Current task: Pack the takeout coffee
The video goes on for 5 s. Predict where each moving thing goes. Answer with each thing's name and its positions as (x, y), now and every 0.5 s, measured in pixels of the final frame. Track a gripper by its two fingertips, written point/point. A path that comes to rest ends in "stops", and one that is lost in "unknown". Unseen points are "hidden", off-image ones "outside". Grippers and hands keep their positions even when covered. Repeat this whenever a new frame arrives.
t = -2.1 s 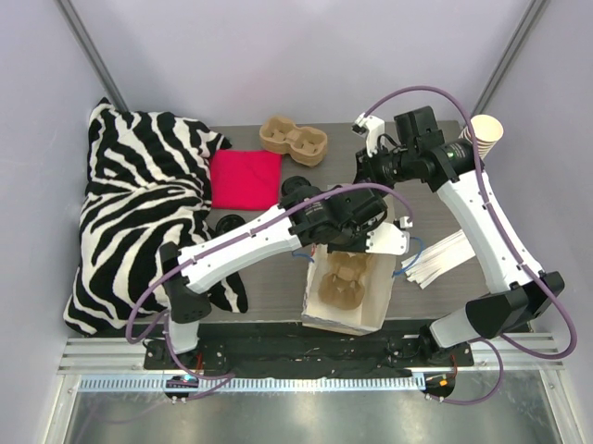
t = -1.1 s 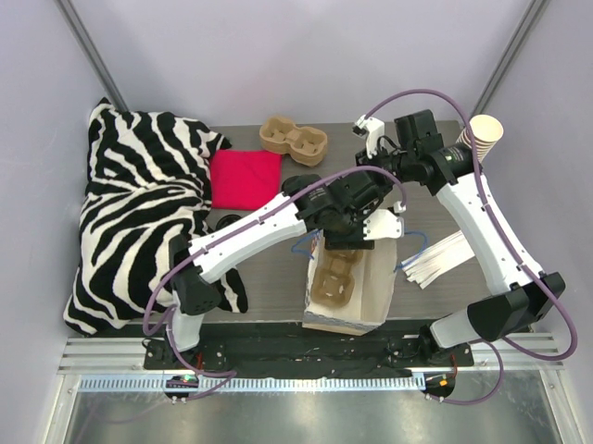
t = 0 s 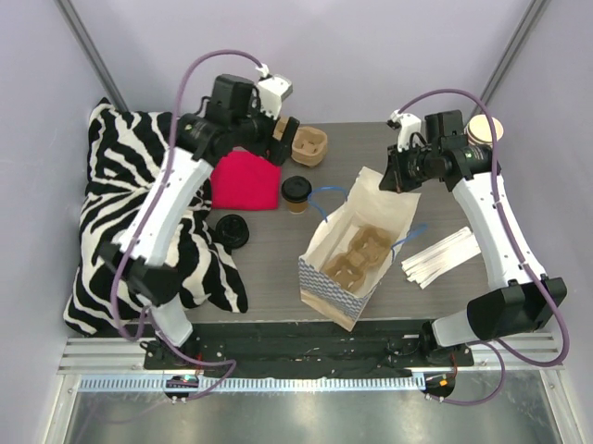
robot's left gripper: (263, 135)/(293, 154) (277, 158)/(305, 169) (286, 173)/(309, 184) (289, 179)/(311, 190) (289, 178)/(309, 189) (290, 178)/(312, 190) (287, 176)/(310, 190) (284, 176)/(307, 190) (282, 175)/(304, 190) (283, 178)/(305, 192) (283, 182)/(304, 195)
robot's right gripper: (382, 186)/(382, 186) (398, 190)/(399, 190) (411, 191)/(411, 191) stops

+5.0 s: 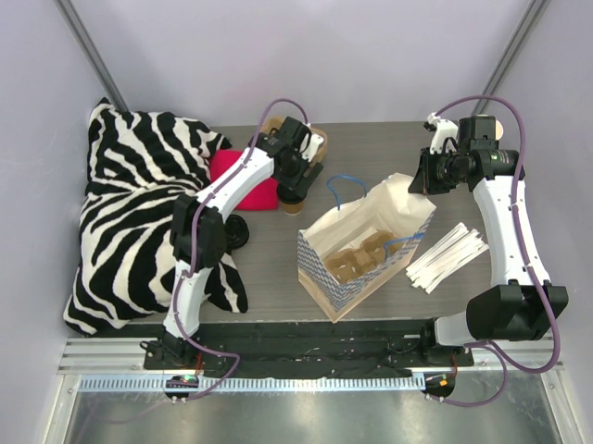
checkered paper bag with blue handles: (364, 245) (364, 245) (364, 245) (364, 245) (363, 246) (360, 247) (358, 249) (353, 251) (347, 257) stops
brown cardboard cup carrier: (363, 256) (363, 256) (363, 256) (363, 256) (363, 257) (361, 258) (359, 260) (355, 263) (350, 271) stops
brown coffee cup with black lid: (292, 196) (292, 196) (292, 196) (292, 196) (294, 190) (299, 174) (305, 158) (356, 199) hidden hidden hidden
robot's left gripper: (283, 181)/(304, 195) (283, 183)/(303, 196) (284, 183)/(302, 196) (284, 184)/(302, 196) (285, 184)/(302, 196) (268, 165)/(287, 180) (270, 135)/(290, 162) (351, 196)/(360, 229) (320, 238)/(323, 267) (324, 234)/(325, 264) (321, 239)/(322, 268)
robot's right gripper: (411, 190)/(412, 190) (411, 190)/(411, 190) (411, 190)/(411, 190) (411, 189)/(411, 189) (409, 188)/(409, 188) (403, 188)/(403, 188) (399, 191)/(399, 191) (394, 191)/(394, 191) (386, 191)/(408, 185) (355, 194)/(363, 168) (342, 220)/(342, 201)

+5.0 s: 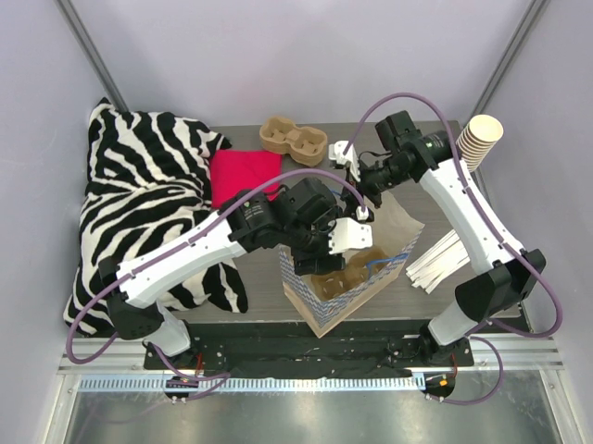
checkered paper bag with blue handles: (347, 257) (329, 245) (318, 238) (313, 243) (313, 244) (314, 245) (320, 236) (319, 236) (313, 241) (306, 247) (300, 255)
brown cardboard cup carrier: (350, 272) (334, 260) (324, 249) (321, 257) (321, 260) (321, 259) (326, 256) (326, 256) (321, 254) (313, 253) (308, 259)
robot's left gripper: (321, 238)/(322, 268) (307, 222)/(312, 251) (289, 247)/(292, 276) (294, 219)/(301, 251) (283, 245)/(285, 275) (289, 229)/(286, 258) (288, 224)/(284, 254) (282, 209)/(283, 241) (283, 194)/(292, 224) (285, 231)/(290, 260) (281, 228)/(288, 256)
robot's right gripper: (342, 220)/(342, 199) (343, 198)/(343, 198) (341, 207)/(341, 206) (341, 214)/(341, 213) (334, 208)/(335, 208) (334, 208)/(334, 208) (340, 202)/(340, 201) (339, 200)/(340, 199) (329, 205)/(329, 205) (326, 202)/(326, 201) (317, 229)/(317, 229)

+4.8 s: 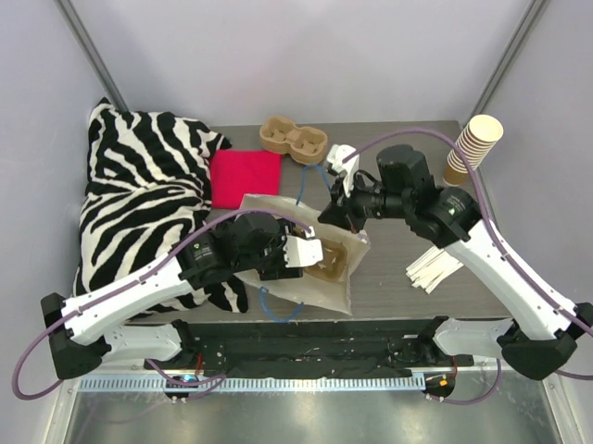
checkered paper bag with blue handles: (302, 253) (298, 257) (296, 256) (293, 260) (294, 263) (297, 264) (302, 258) (312, 250) (309, 250) (305, 251) (301, 252)
brown cardboard cup carrier: (309, 254) (306, 263) (304, 268) (303, 271) (303, 277) (304, 281) (308, 276) (315, 265) (315, 266) stops
brown coffee cup with black lid: (293, 235) hidden (293, 248) (290, 251) hidden hidden hidden hidden hidden hidden (296, 241)
robot's left gripper: (283, 233)/(287, 262) (284, 229)/(289, 256) (279, 238)/(281, 265) (276, 244)/(278, 271) (280, 249)/(280, 276) (282, 253)/(282, 280) (288, 249)/(288, 274) (292, 243)/(293, 268) (279, 239)/(283, 263) (276, 239)/(280, 264) (275, 233)/(280, 258)
robot's right gripper: (320, 216)/(320, 216) (317, 227)/(317, 227) (317, 226)/(317, 226) (317, 226)/(317, 225) (315, 228)/(316, 227) (317, 233)/(318, 232) (321, 228)/(321, 227) (332, 220)/(332, 219) (328, 221)/(328, 220) stops

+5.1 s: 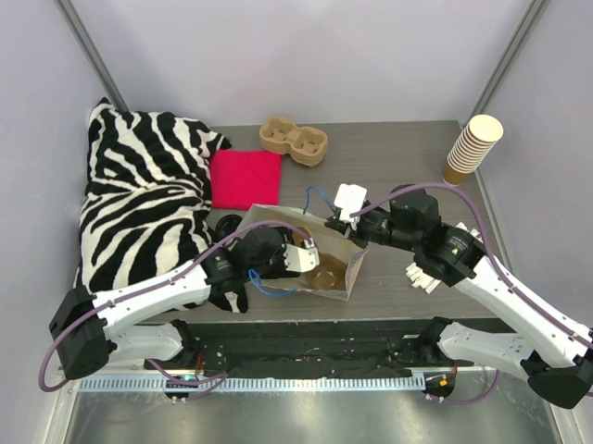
checkered paper bag with blue handles: (300, 252) (301, 251) (300, 254) (299, 253) (300, 250) (300, 241) (303, 238) (305, 234) (308, 226) (314, 221) (320, 220)
brown cardboard cup carrier: (311, 268) (313, 263) (316, 258) (316, 253) (316, 250) (315, 250) (316, 249) (318, 247) (320, 246) hidden hidden
robot's left gripper: (275, 233)/(280, 258) (272, 233)/(277, 258) (270, 234)/(275, 260) (270, 239)/(274, 264) (274, 232)/(277, 258) (279, 227)/(280, 253) (279, 225)/(280, 250) (283, 220)/(283, 246) (291, 222)/(288, 246) (298, 219)/(289, 242) (307, 215)/(292, 234)
robot's right gripper: (327, 221)/(327, 220) (327, 219)/(328, 218) (329, 213)/(329, 212) (325, 216)/(325, 215) (321, 215)/(321, 214) (324, 212)/(325, 211) (327, 212)/(327, 211) (328, 210)/(329, 209) (334, 202)/(334, 202) (334, 196)/(334, 196) (339, 194)/(339, 194)

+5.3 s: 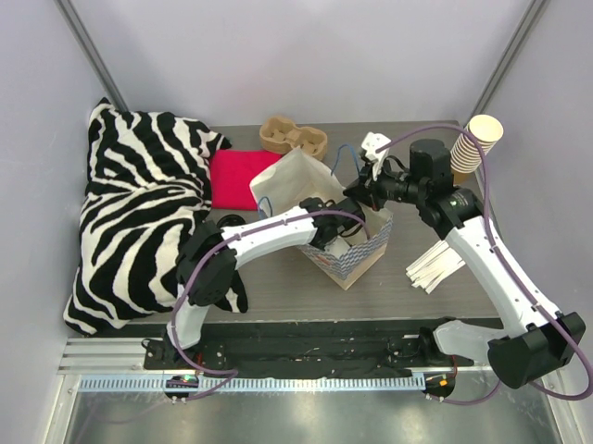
checkered paper bag with blue handles: (323, 218) (333, 223) (338, 224) (342, 221) (345, 214) (354, 208) (364, 204) (367, 205) stops
brown cardboard cup carrier: hidden hidden hidden (337, 229) hidden hidden hidden (364, 218) stops
brown coffee cup with black lid: hidden hidden hidden (323, 137) (306, 105) (262, 162) (265, 216) (264, 226) (259, 234) (264, 232) (275, 223)
robot's left gripper: (309, 212)/(294, 231) (313, 190)/(299, 212) (312, 164)/(300, 188) (313, 124)/(307, 154) (287, 90)/(296, 121) (228, 141)/(243, 165) (248, 208)/(264, 223) (248, 216)/(265, 230) (242, 227)/(258, 244) (248, 223)/(264, 239) (253, 214)/(271, 233)
robot's right gripper: (345, 191)/(345, 191) (352, 192)/(352, 192) (355, 194)/(356, 193) (360, 191)/(360, 190) (363, 187)/(363, 187) (375, 173)/(375, 173) (386, 171)/(386, 171) (389, 173)/(390, 173) (390, 175)/(390, 175) stops

